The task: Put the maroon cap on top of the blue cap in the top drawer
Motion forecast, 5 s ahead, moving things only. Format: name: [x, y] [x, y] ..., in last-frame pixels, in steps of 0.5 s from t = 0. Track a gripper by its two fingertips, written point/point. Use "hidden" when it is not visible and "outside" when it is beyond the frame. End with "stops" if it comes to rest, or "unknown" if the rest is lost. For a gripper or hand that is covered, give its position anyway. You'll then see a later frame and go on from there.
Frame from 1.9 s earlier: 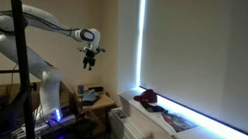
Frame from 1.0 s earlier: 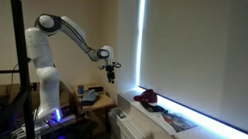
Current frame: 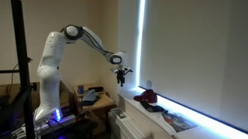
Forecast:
maroon cap: [147, 97] [147, 97] [147, 97] [147, 97] [147, 97] [147, 97] [147, 97] [147, 97] [149, 86] [147, 74] [135, 69]
gripper: [122, 86]/[118, 84] [134, 86]/[131, 84] [141, 88]/[139, 86] [144, 90]/[141, 88] [148, 94]/[145, 92] [150, 95]/[148, 93] [150, 96]/[148, 94] [149, 95]/[149, 95] [152, 84]/[151, 84] [149, 68]/[149, 68] [140, 65]/[140, 64]

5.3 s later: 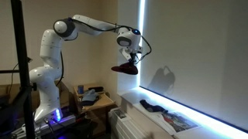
maroon cap: [126, 69] [117, 69] [104, 69] [93, 69] [87, 71] [87, 76] [88, 81] [88, 83] [88, 89] [89, 91] [89, 92]
gripper: [130, 64]/[130, 64] [122, 64]/[122, 64] [109, 65]/[108, 65] [92, 67]/[91, 66] [90, 68]/[90, 68] [89, 75]/[89, 75] [91, 78]/[90, 77] [90, 79]/[90, 79] [92, 85]/[91, 84] [92, 87]/[92, 87] [93, 90]/[93, 89]

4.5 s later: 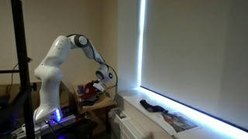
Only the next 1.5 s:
gripper: [92, 87]/[92, 87] [93, 89]/[93, 89] [95, 92]/[93, 90] [99, 84]/[94, 80]

